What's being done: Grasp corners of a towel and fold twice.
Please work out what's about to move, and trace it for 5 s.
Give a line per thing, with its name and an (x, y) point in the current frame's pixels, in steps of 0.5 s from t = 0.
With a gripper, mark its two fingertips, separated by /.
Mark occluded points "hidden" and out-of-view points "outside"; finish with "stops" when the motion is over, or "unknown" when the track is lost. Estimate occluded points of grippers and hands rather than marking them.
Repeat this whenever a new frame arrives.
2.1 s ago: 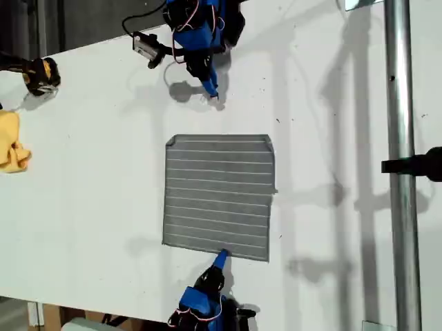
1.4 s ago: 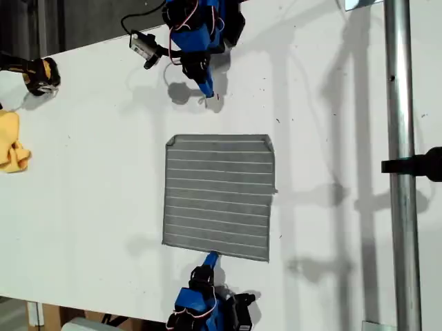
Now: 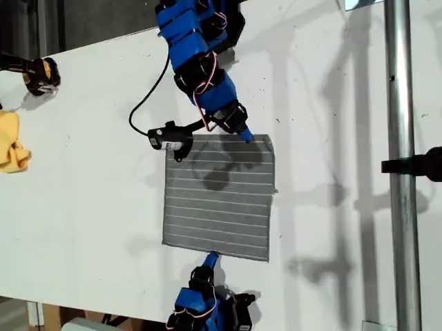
robot's left gripper: (220, 254)/(220, 254) (220, 254)/(220, 254) (220, 254)/(220, 254) (220, 254)/(220, 254) (220, 254)/(220, 254) (220, 254)/(220, 254) (220, 253)/(219, 253) (219, 256)/(218, 256) (233, 253)/(233, 252) (238, 259)/(238, 258) (239, 263)/(229, 243)
robot's right gripper: (248, 138)/(248, 138) (250, 139)/(236, 152) (246, 135)/(228, 154) (255, 137)/(239, 154) (257, 134)/(243, 150) (258, 136)/(252, 143) (258, 139)/(258, 139) stops

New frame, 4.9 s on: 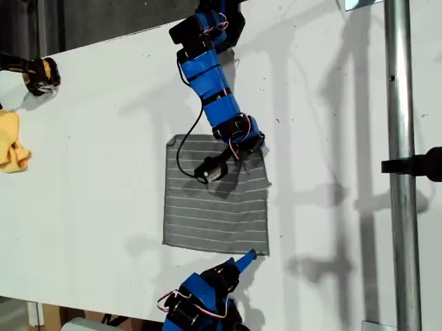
gray striped towel: (215, 194) (215, 194) (216, 193) (216, 193) (217, 193) (219, 193) (219, 192) (212, 192) (203, 191) (188, 189) (186, 189)
robot's left gripper: (239, 263)/(230, 244) (243, 263)/(233, 242) (251, 258)/(241, 241) (257, 258)/(247, 241) (255, 256)/(249, 248) (254, 255)/(253, 254) (260, 255)/(259, 254) (241, 244)/(240, 243) (199, 236)/(198, 236) (173, 240)/(172, 240) (179, 241)/(179, 241)
robot's right gripper: (259, 141)/(259, 141) (259, 141)/(259, 141) (259, 141)/(259, 141) (261, 140)/(260, 140) (261, 140)/(261, 140) (262, 139)/(262, 140) (266, 146)/(266, 146) (248, 154)/(248, 154) (200, 153)/(200, 153) (165, 142)/(164, 143) (172, 143)/(172, 143)

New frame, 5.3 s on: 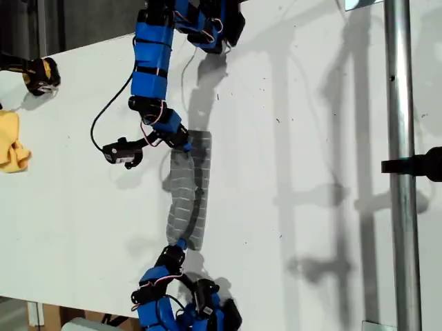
gray striped towel: (189, 190) (190, 189) (191, 188) (192, 187) (192, 187) (192, 187) (192, 187) (192, 188) (192, 189) (194, 177) (196, 159)
robot's left gripper: (187, 242)/(186, 242) (197, 245)/(196, 244) (205, 244)/(204, 243) (196, 250)/(183, 240) (187, 258)/(172, 254) (198, 248)/(190, 247) (207, 243)/(203, 241) stops
robot's right gripper: (186, 145)/(186, 145) (201, 140)/(201, 140) (206, 134)/(205, 134) (195, 134)/(181, 145) (173, 111)/(151, 117) (191, 93)/(171, 94) (198, 102)/(178, 104) (196, 130)/(177, 131) (194, 142)/(179, 143) (193, 139)/(192, 139) (195, 98)/(194, 98)

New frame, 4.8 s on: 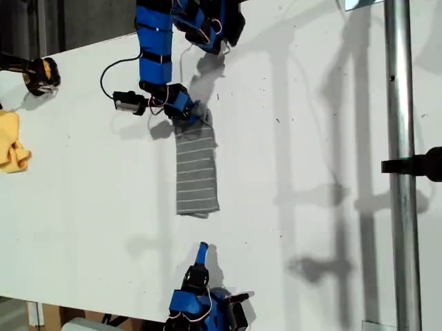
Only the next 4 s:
gray striped towel: (196, 161) (195, 154) (194, 147) (196, 154) (198, 162) (198, 167) (198, 172) stops
robot's left gripper: (209, 245)/(205, 244) (209, 245)/(205, 244) (209, 245)/(205, 244) (209, 245)/(205, 244) (209, 245)/(205, 244) (210, 245)/(206, 244) (209, 246)/(205, 244) (212, 245)/(211, 245) (218, 246)/(218, 246)
robot's right gripper: (194, 115)/(194, 115) (197, 87)/(196, 87) (183, 116)/(182, 116) (185, 143)/(185, 143) (191, 167)/(190, 167) (192, 180)/(182, 181) (169, 192)/(145, 194) (179, 110)/(179, 110) (210, 88)/(210, 88)

